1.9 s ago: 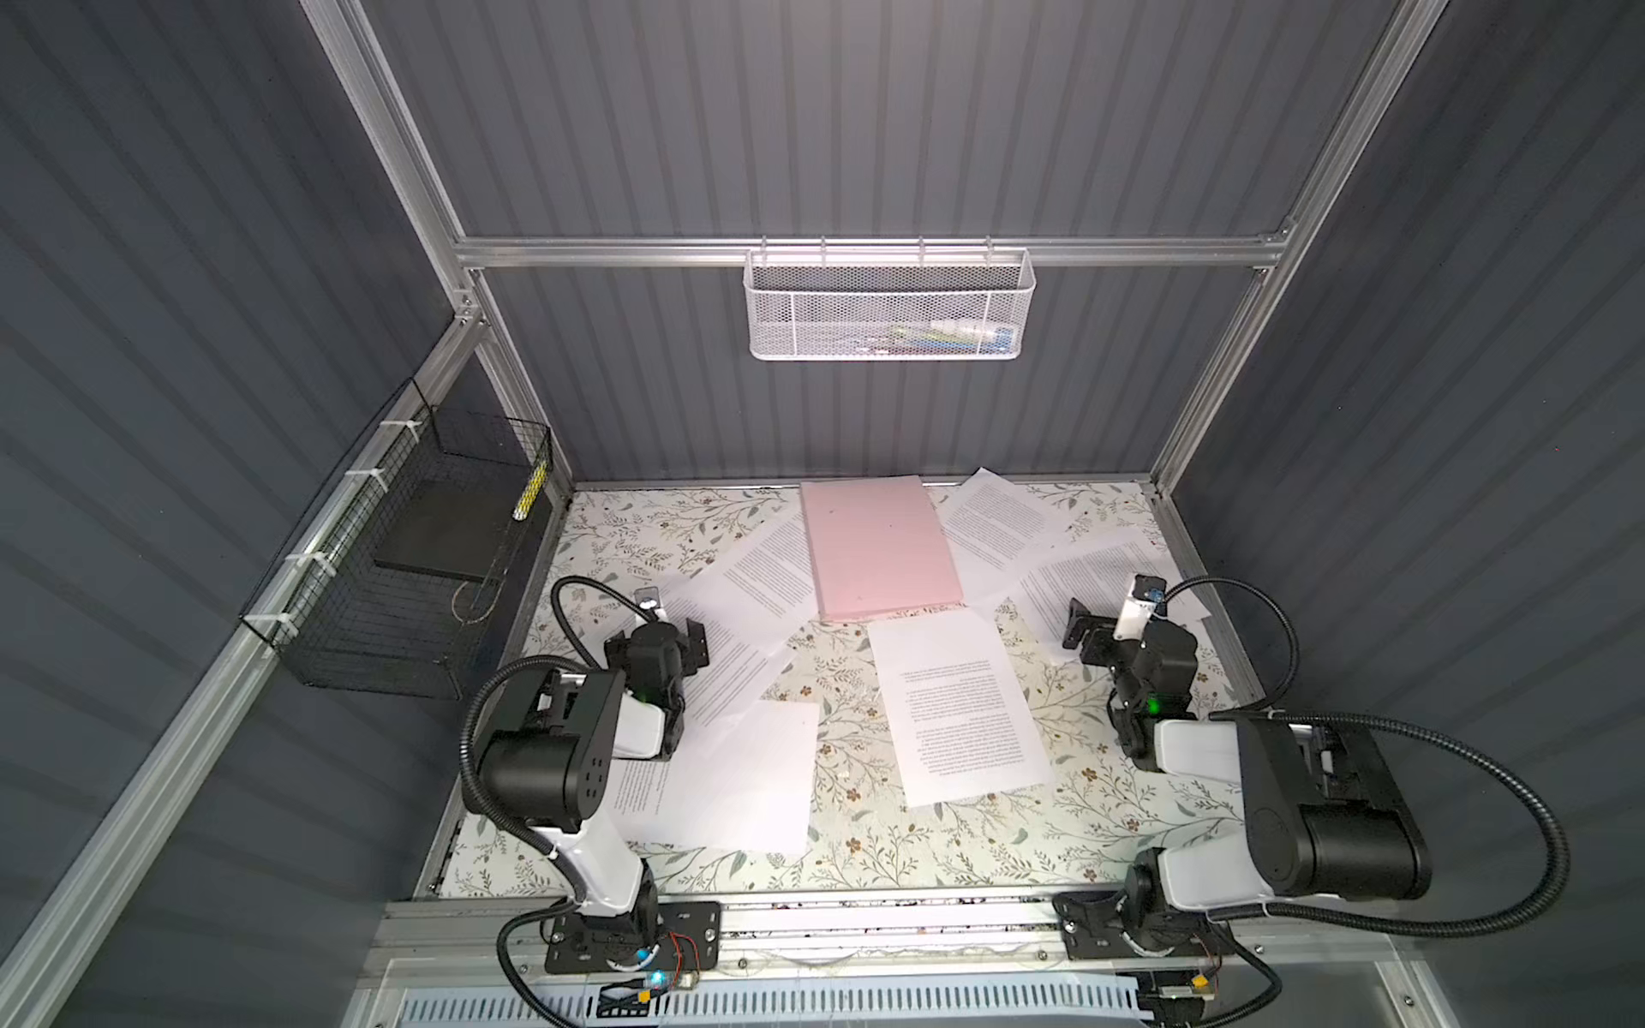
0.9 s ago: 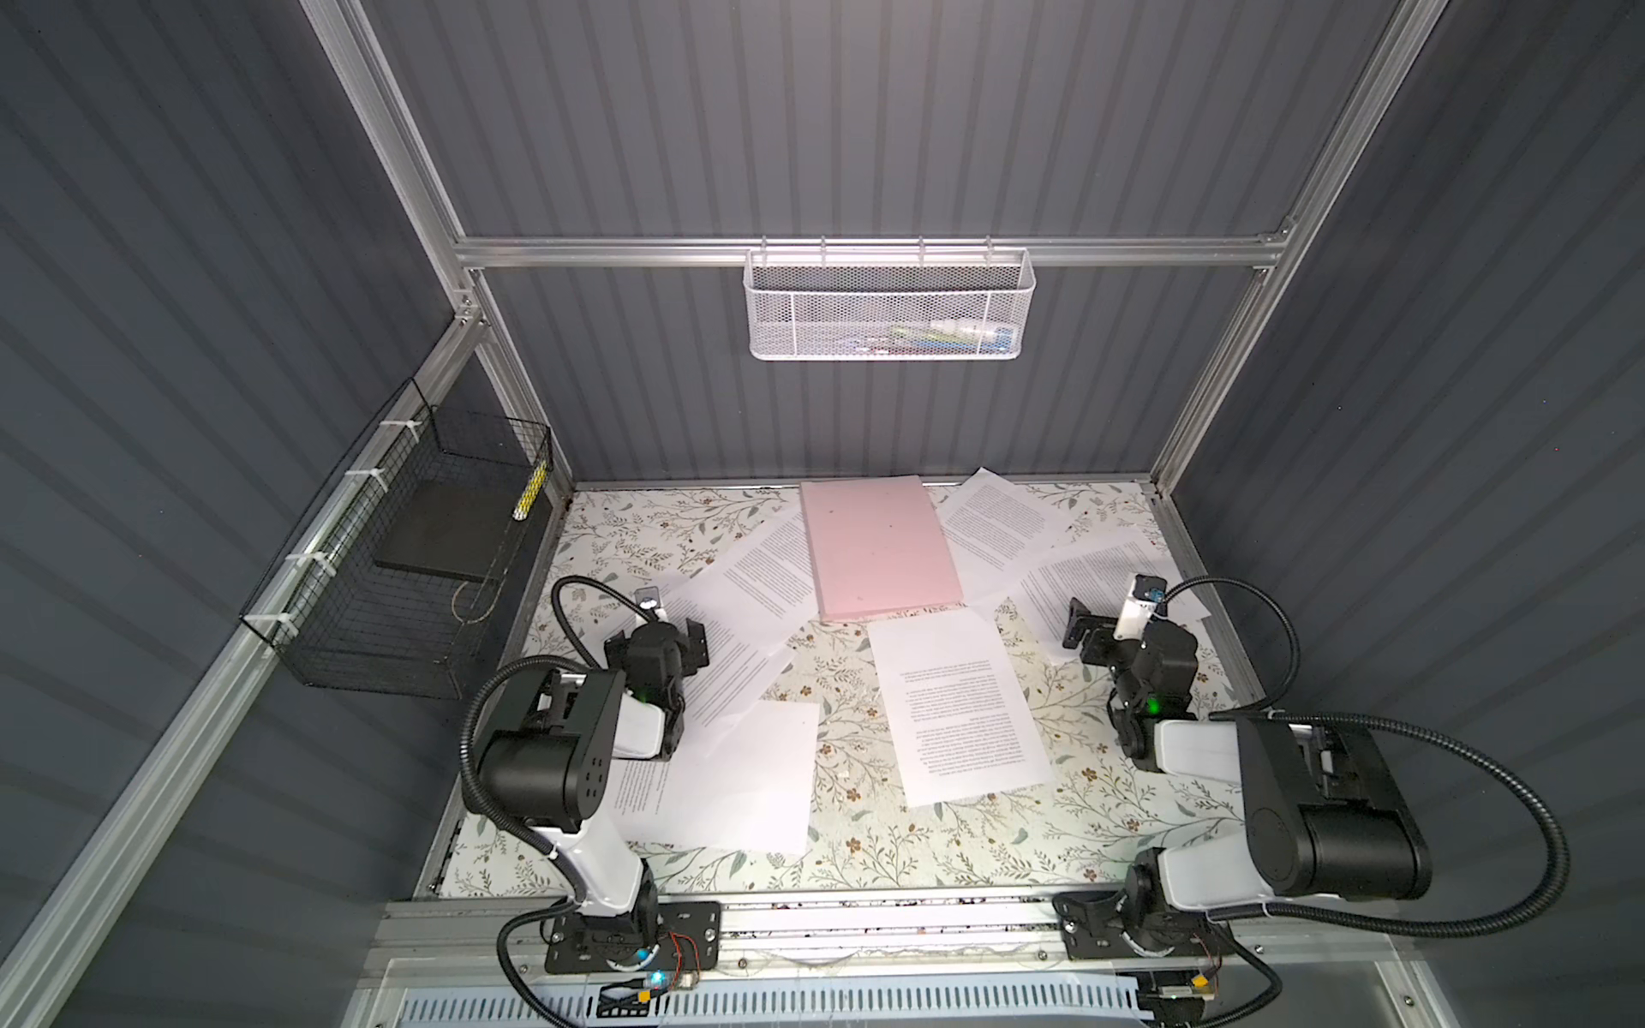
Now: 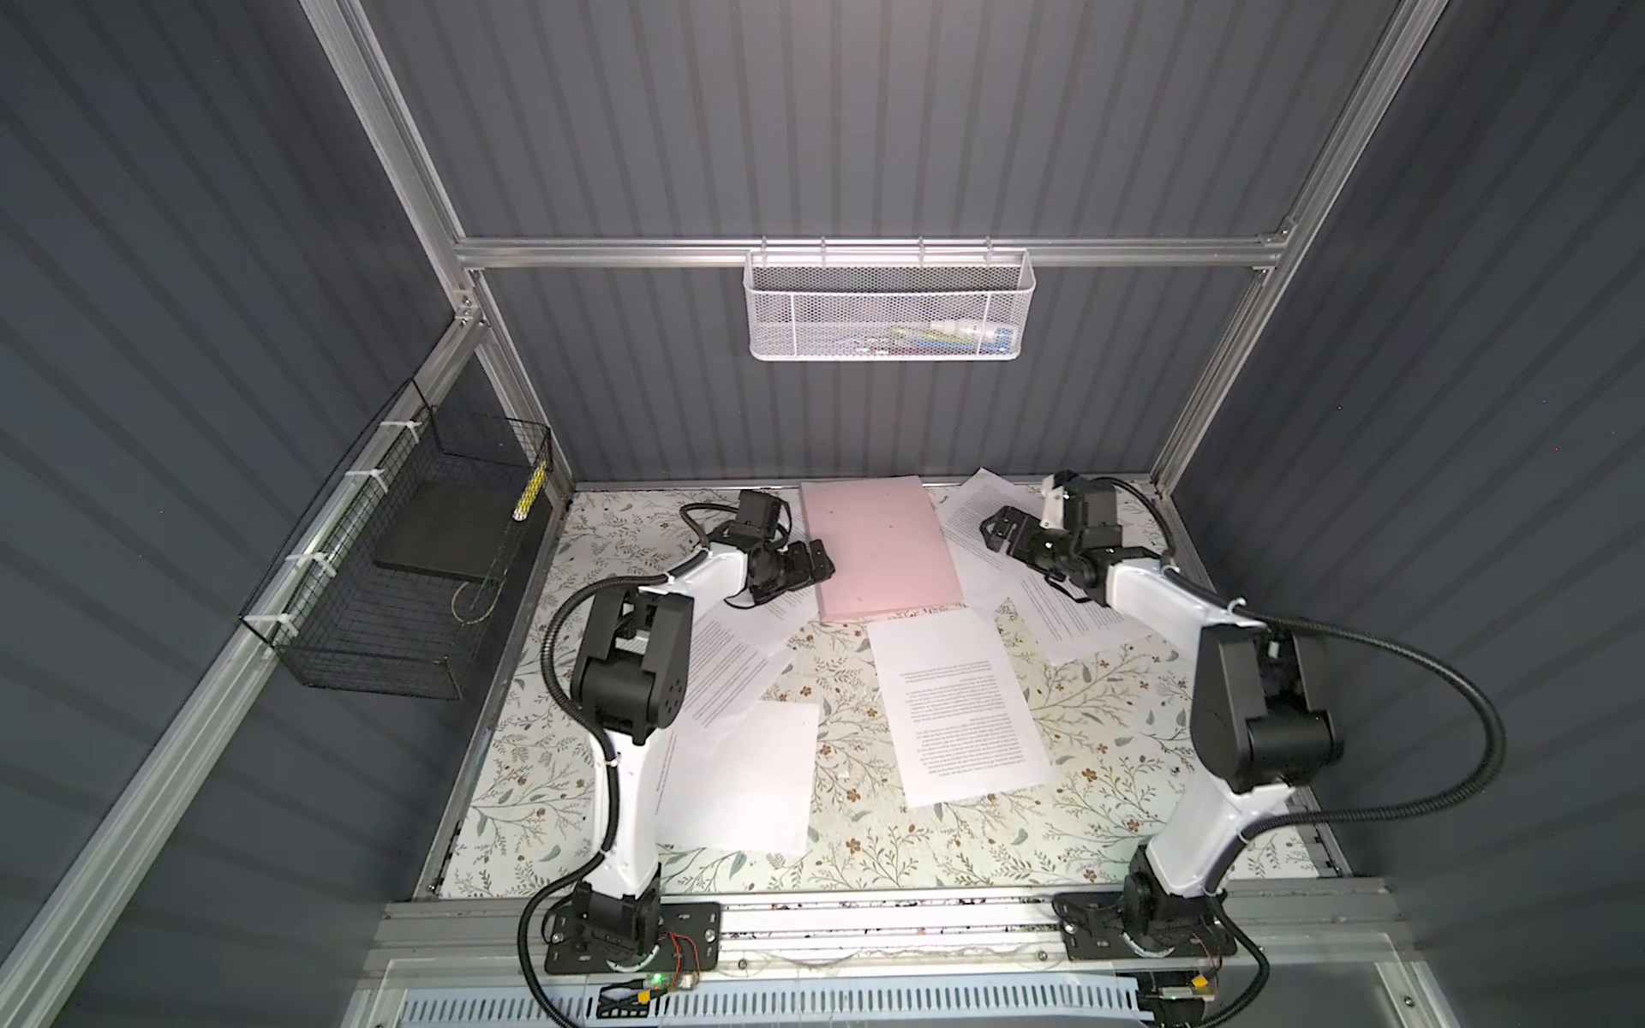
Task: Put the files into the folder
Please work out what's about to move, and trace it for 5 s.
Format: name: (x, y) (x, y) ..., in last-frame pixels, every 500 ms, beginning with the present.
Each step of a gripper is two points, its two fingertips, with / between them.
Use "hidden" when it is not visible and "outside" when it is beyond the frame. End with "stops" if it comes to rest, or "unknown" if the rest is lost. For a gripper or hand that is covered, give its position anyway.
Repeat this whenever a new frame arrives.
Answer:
pink folder: (879, 547) (879, 547) (878, 546) (876, 544) (875, 539) (876, 535) (896, 526) (949, 507) (1028, 492) (1079, 488) (1082, 558)
printed paper sheet: (956, 704) (956, 704) (956, 704) (956, 704) (956, 704) (956, 704) (953, 723) (949, 750) (949, 752) (949, 756) (912, 663)
printed paper sheet: (992, 540) (992, 540) (992, 540) (992, 540) (992, 540) (992, 540) (1007, 550) (1030, 567) stops
robot's left gripper: (785, 585)/(831, 566) (805, 575)/(834, 559) (809, 577)/(835, 561) (811, 576)/(836, 561) (810, 575)/(836, 560) (811, 574)/(836, 559) (810, 561)/(843, 538) (803, 567)/(841, 546) (896, 698)/(943, 703) (943, 760)/(993, 771) (908, 650)/(953, 645)
robot's right gripper: (984, 524)/(1028, 543) (936, 552)/(971, 572) (922, 545)/(952, 566) (917, 546)/(944, 566) (918, 533)/(938, 546) (918, 544)/(922, 548) (933, 517)/(933, 517) (976, 493)/(976, 493) (1074, 475)/(1075, 475) (1128, 486)/(1128, 486) (1117, 541)/(1117, 541)

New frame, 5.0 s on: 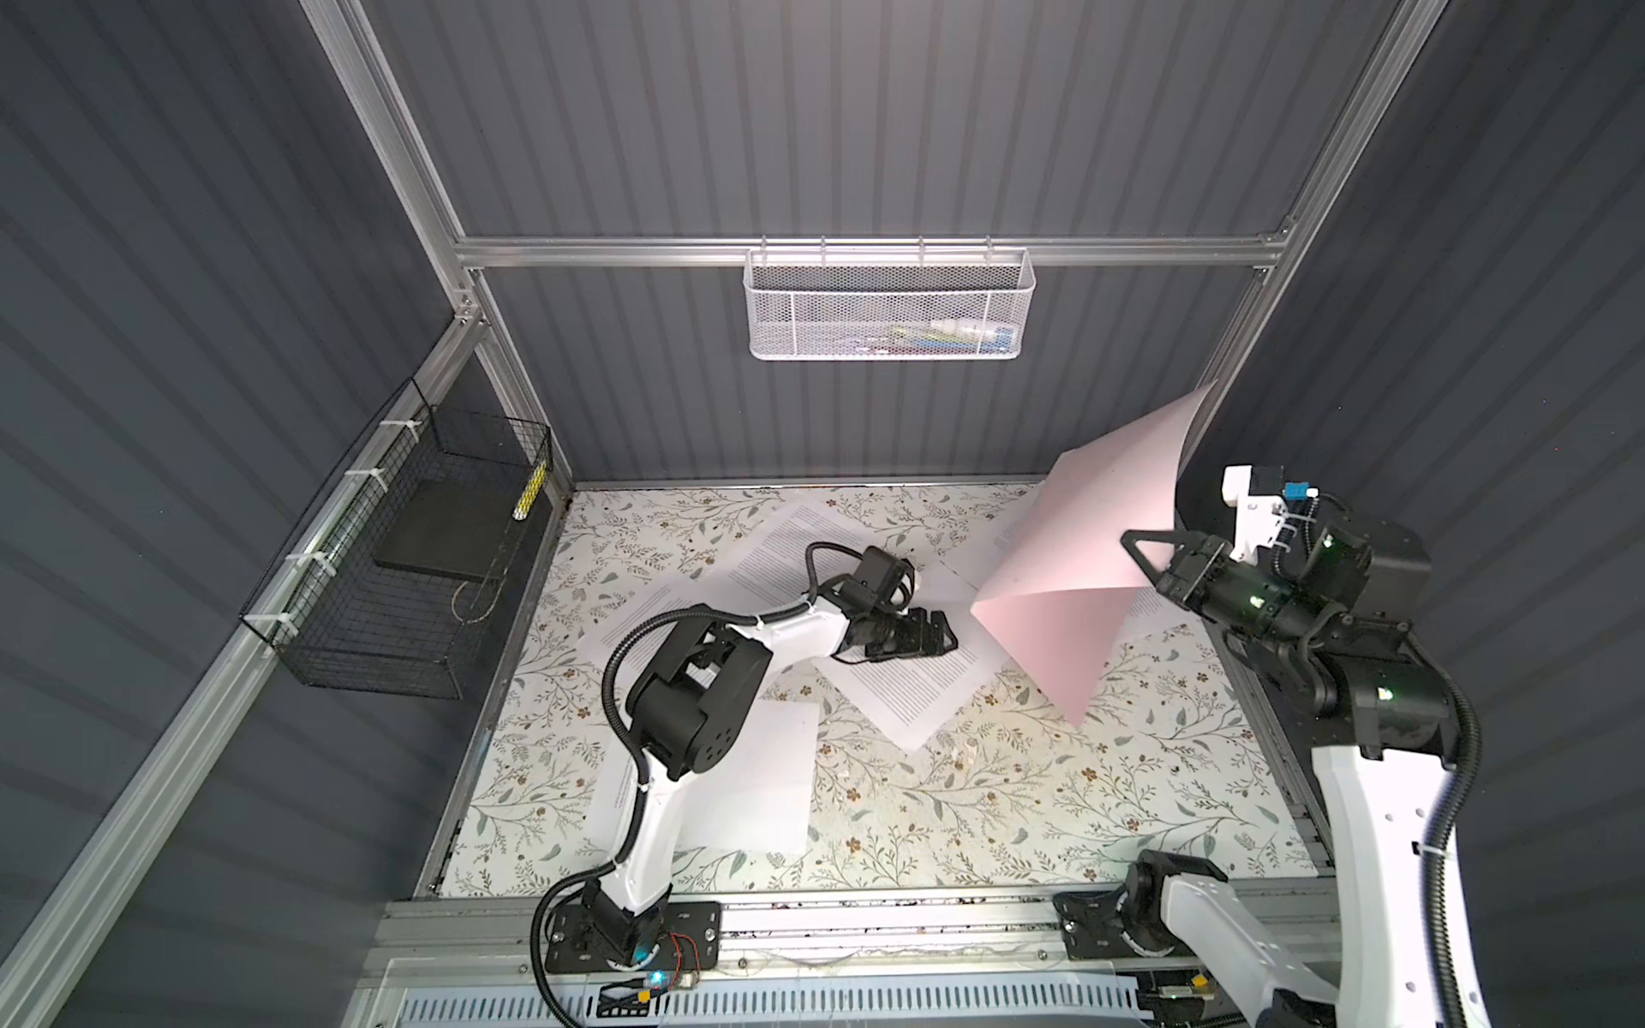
pink folder: (1082, 558) (1056, 604) (1046, 658) (1046, 663) (1000, 671) (971, 667) (966, 668) stops
printed paper sheet: (912, 663) (905, 594) stops
robot's left gripper: (908, 650)/(953, 645) (898, 585)/(939, 575) (884, 579)/(930, 565) (852, 626)/(902, 610) (799, 558)/(848, 536) (861, 558)/(912, 545) (871, 651)/(922, 639) (845, 678)/(893, 663) (830, 674)/(876, 656) stops
robot's right gripper: (1117, 541)/(1117, 541) (1093, 598)/(1093, 598) (1044, 647)/(1046, 647) (982, 673)/(1012, 667) (854, 670)/(894, 658) (876, 674)/(909, 673) (934, 670)/(962, 676) (995, 692)/(1010, 702) (961, 703)/(966, 707) (962, 688)/(966, 691) (965, 690)/(971, 693)

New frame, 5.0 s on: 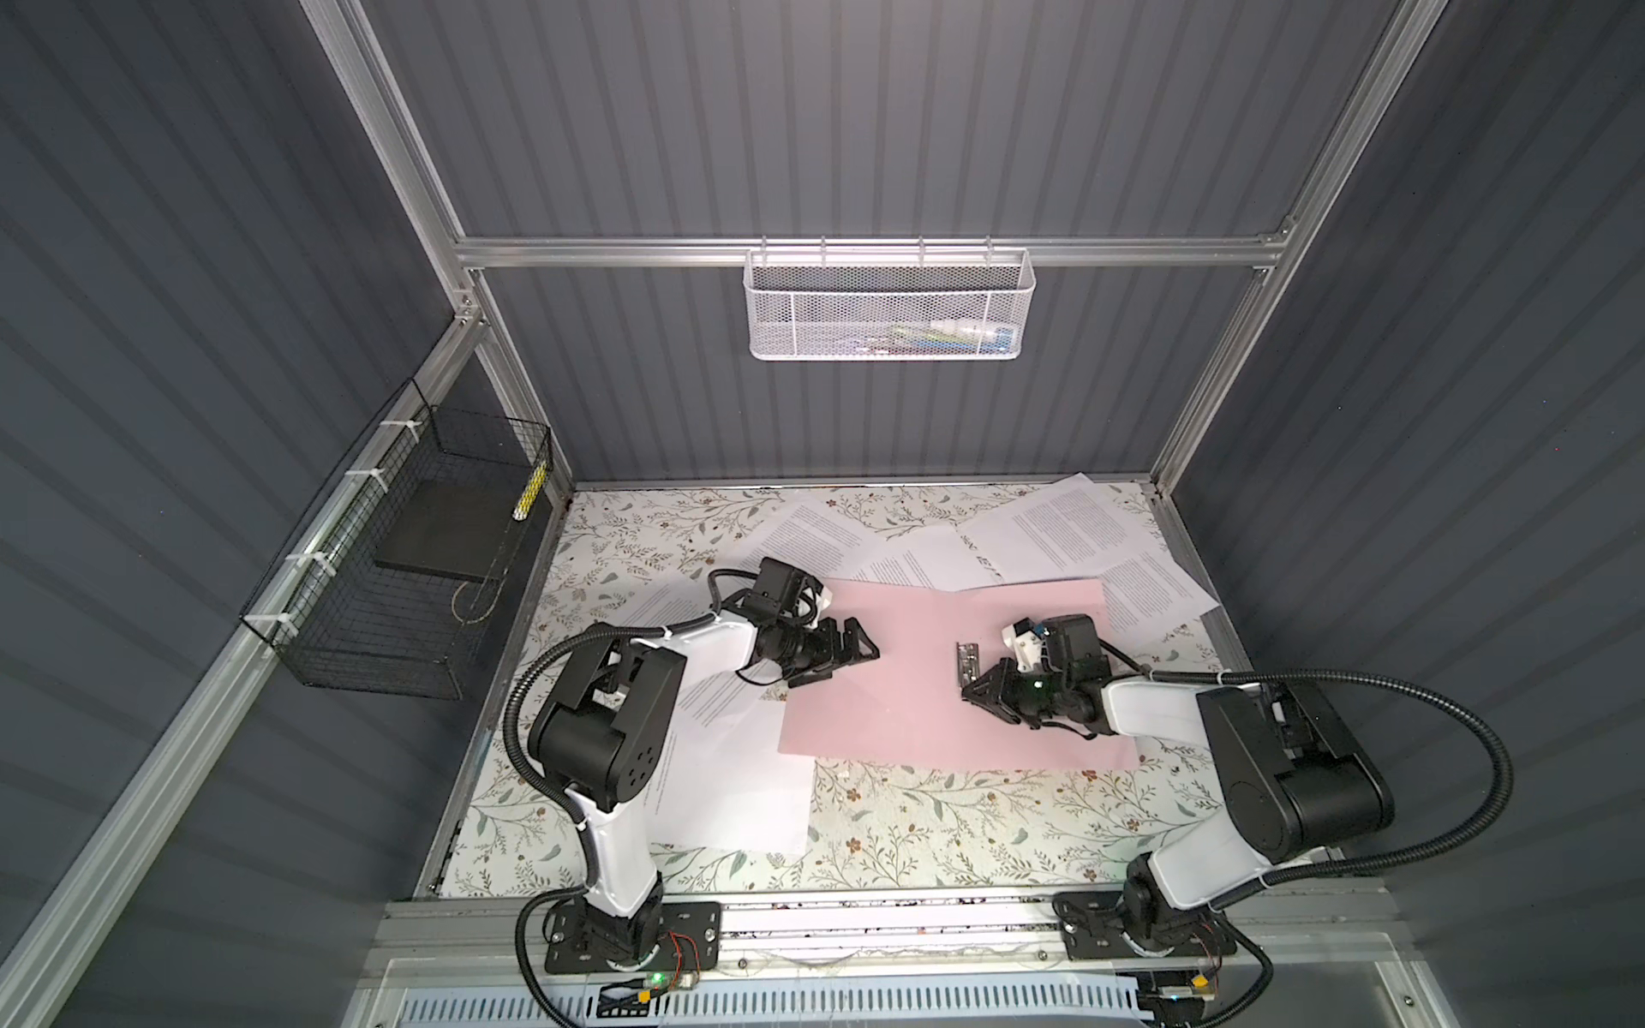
pink folder: (956, 673) (956, 673) (943, 671) (922, 667) (916, 653) (923, 666) stops
robot's left gripper: (830, 674)/(875, 655) (830, 674)/(875, 655) (815, 669)/(861, 647) (779, 669)/(825, 645) (774, 664)/(821, 640) (772, 660)/(819, 637) (772, 659)/(818, 636) (772, 659)/(817, 635) (773, 658)/(818, 635) (783, 660)/(827, 636) (719, 649)/(778, 625)
robot's right gripper: (965, 690)/(970, 693) (962, 693)/(964, 694) (955, 693)/(955, 693) (926, 686)/(926, 687) (928, 676)/(928, 676) (936, 684)/(937, 684) (928, 677)/(937, 685) (921, 690)/(922, 691) (896, 629)/(917, 645) (903, 588)/(928, 608) (954, 633)/(994, 650)

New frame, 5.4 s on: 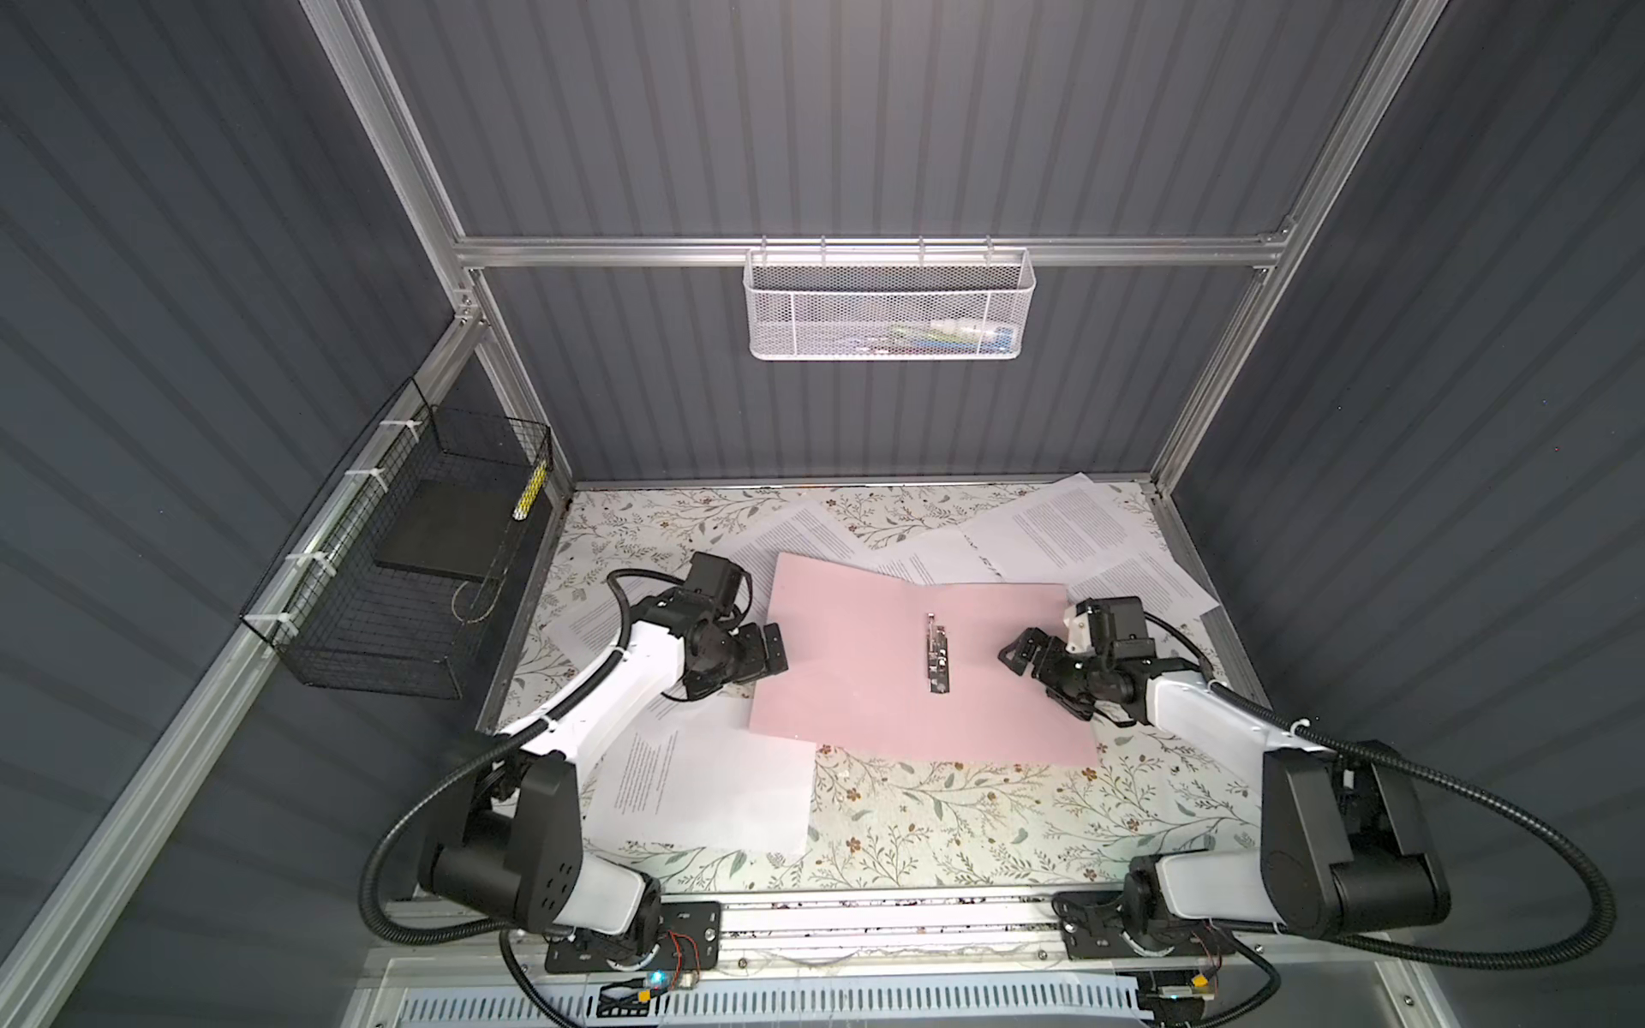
pink folder: (925, 666) (927, 664) (950, 661) (978, 658) (1002, 655) stops
printed paper sheet: (658, 650) (658, 650) (661, 650) (665, 650) (670, 650) (673, 648) (673, 648) (673, 648) (673, 646) (699, 652) (757, 654)
printed paper sheet: (1044, 535) (1044, 535) (1055, 533) (1068, 531) stops
robot's left gripper: (723, 682)/(783, 662) (782, 668)/(812, 657) (861, 677)/(876, 673) (823, 671)/(879, 658) (688, 662)/(744, 627) (649, 694)/(698, 651) (650, 711)/(697, 666) (650, 710)/(697, 666) (650, 710)/(697, 666) (657, 705)/(702, 660) (648, 650)/(695, 606)
robot's right gripper: (1003, 653)/(1046, 683) (1012, 650)/(1049, 684) (1039, 634)/(1078, 667) (1031, 625)/(1074, 652) (862, 628)/(906, 630) (762, 636)/(799, 634) (729, 647)/(762, 645) (708, 656)/(738, 657) (729, 652)/(739, 653) (748, 657)/(748, 657) (817, 651)/(817, 651)

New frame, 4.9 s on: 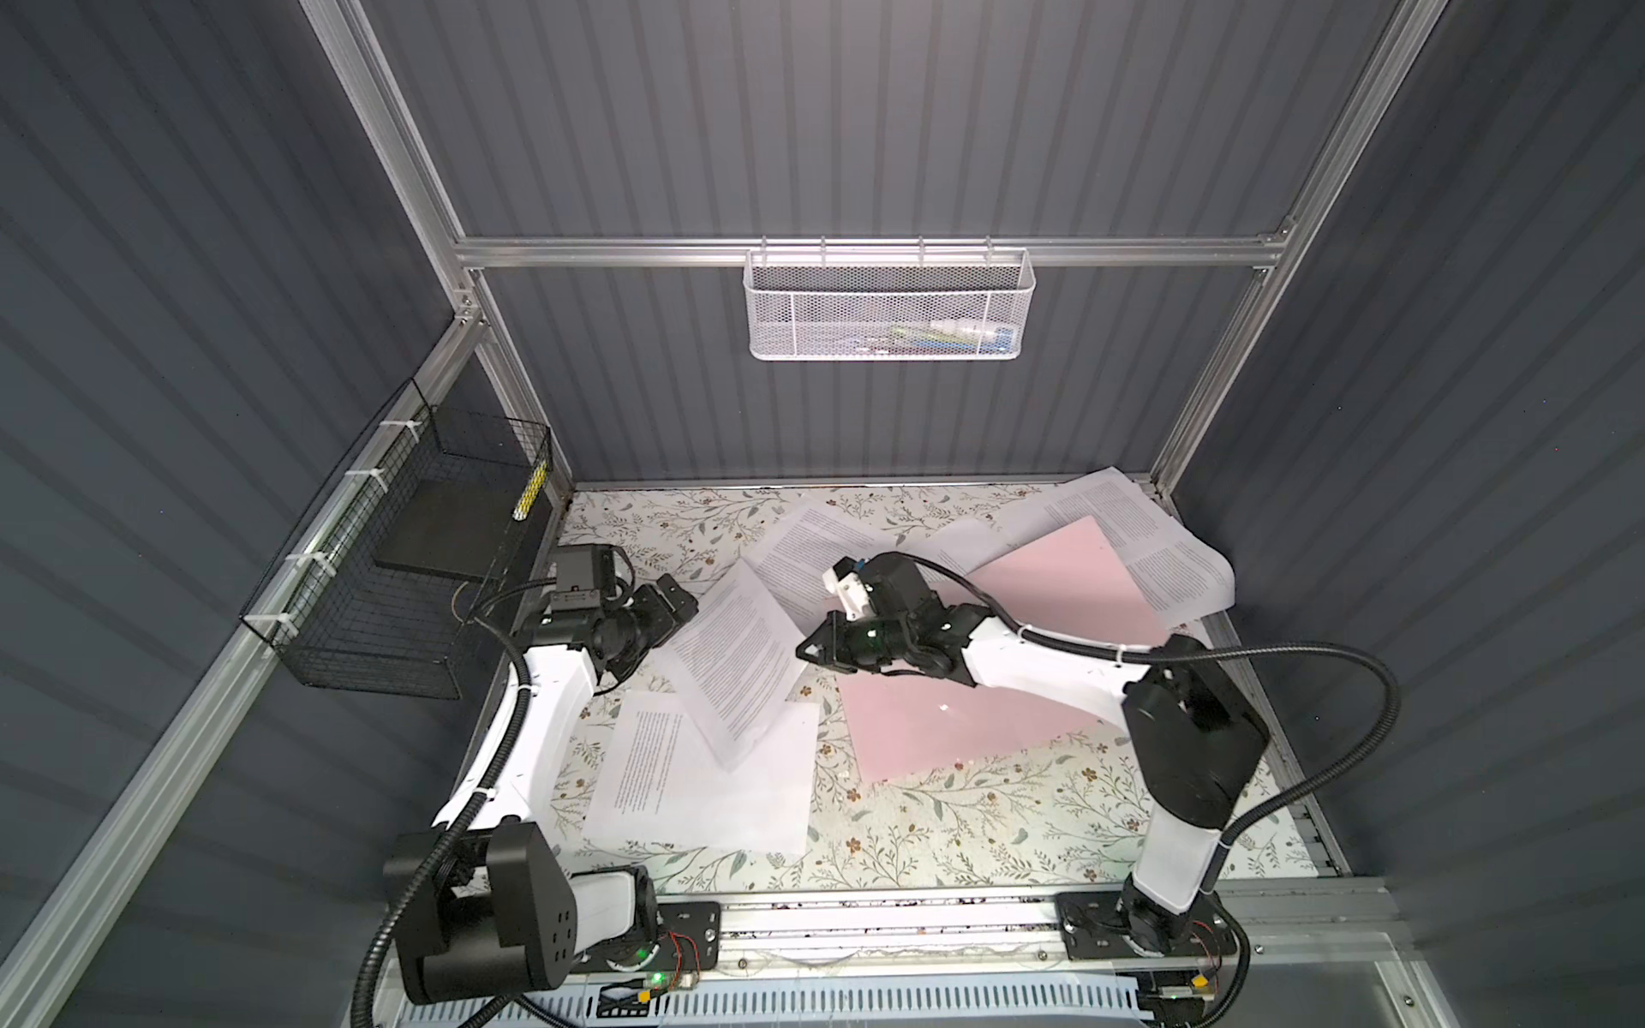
printed paper sheet: (733, 660) (856, 630) (942, 646) (970, 649) stops
robot's left gripper: (646, 646)/(693, 602) (696, 652)/(746, 616) (839, 665)/(895, 653) (903, 681)/(958, 672) (923, 691)/(978, 683) (910, 661)/(964, 650) (968, 701)/(1025, 697) (960, 708)/(1016, 708) stops
robot's right gripper: (798, 651)/(798, 651) (929, 647)/(929, 647) (1017, 671)/(1017, 671) (1029, 706)/(1030, 707) (1014, 690)/(1048, 717) (1031, 679)/(1077, 715) (1049, 623)/(1097, 656) (1021, 613)/(1054, 629) (1005, 610)/(1029, 620) (999, 612)/(1015, 618) (992, 627)/(1003, 628)

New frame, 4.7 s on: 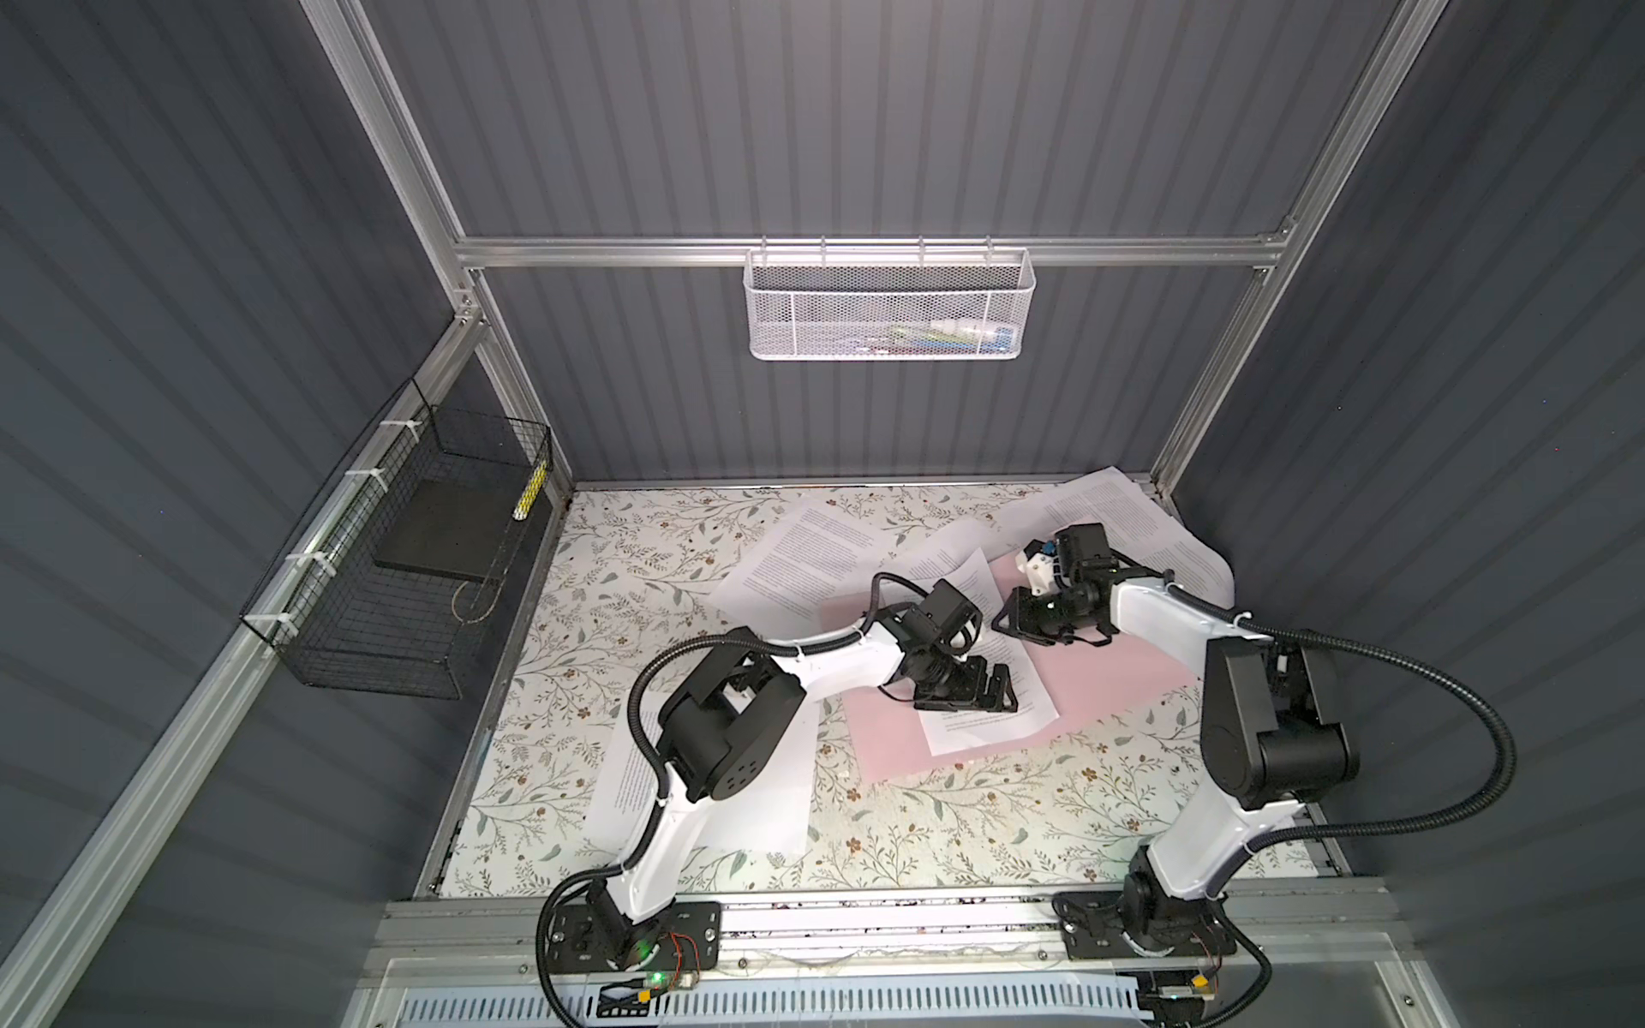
pink folder: (1008, 655) (1008, 655) (1008, 655) (1008, 653) (1008, 655) (1005, 655) (986, 658) (963, 662) stops
printed paper sheet: (977, 653) (977, 653) (997, 640) (1037, 646) (1042, 648) (1025, 644) (990, 635) (951, 626) (923, 633) (904, 647) (898, 654)
robot's left gripper: (960, 708)/(1016, 710) (961, 708)/(1017, 710) (902, 639)/(957, 631) (821, 679)/(878, 664) (848, 678)/(887, 664) (871, 668)/(872, 668) (821, 659)/(822, 659) (811, 665)/(812, 665) (810, 666)/(811, 666) (809, 685)/(814, 685) (795, 697)/(822, 696)
robot's right gripper: (993, 623)/(1005, 626) (996, 627)/(1002, 628) (1037, 619)/(1037, 619) (1094, 650)/(1094, 650) (1091, 654)/(1091, 654) (1082, 647)/(1082, 647) (996, 582)/(996, 582) (956, 599)/(957, 599) (941, 607)/(941, 607) (924, 624)/(924, 624) (913, 640)/(913, 640)

